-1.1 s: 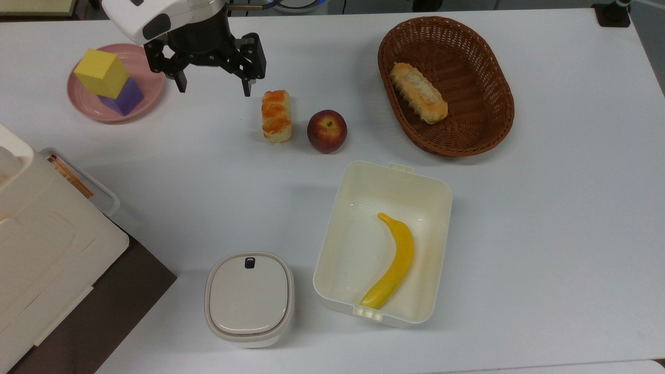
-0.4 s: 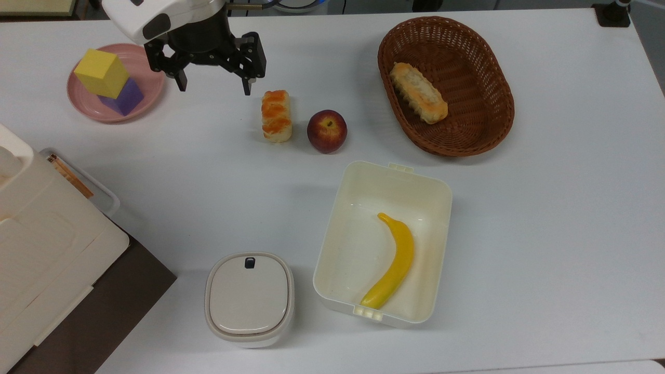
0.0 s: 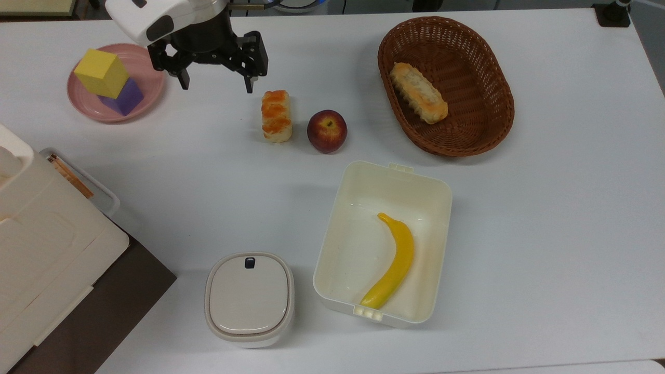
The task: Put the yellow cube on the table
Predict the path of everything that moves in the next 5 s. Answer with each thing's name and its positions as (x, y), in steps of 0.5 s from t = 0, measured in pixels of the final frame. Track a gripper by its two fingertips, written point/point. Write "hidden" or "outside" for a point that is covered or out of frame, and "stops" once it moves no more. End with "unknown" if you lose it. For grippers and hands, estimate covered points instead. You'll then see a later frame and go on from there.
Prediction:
gripper: (188, 84)/(247, 87) (191, 78)/(249, 80) (193, 61)/(251, 60) (215, 58)/(266, 54) (227, 72)/(273, 63) (217, 75)/(264, 67) (201, 74)/(251, 66) (132, 44)/(184, 45) (93, 46)/(141, 53) (79, 57)/(126, 66) (78, 60)/(125, 68)

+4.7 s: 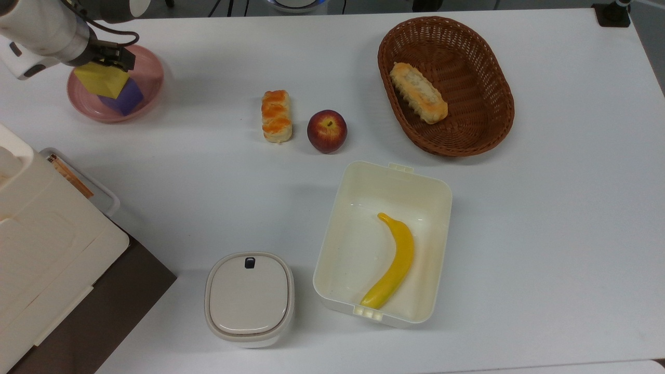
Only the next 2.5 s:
yellow cube: (102, 73) (104, 75) (103, 77) (157, 95) (209, 116) (244, 145)
gripper: (77, 58)/(125, 67) (80, 61)/(124, 69) (88, 64)/(116, 68) (132, 80)/(161, 80) (196, 99)/(225, 96) (184, 96)/(236, 91)

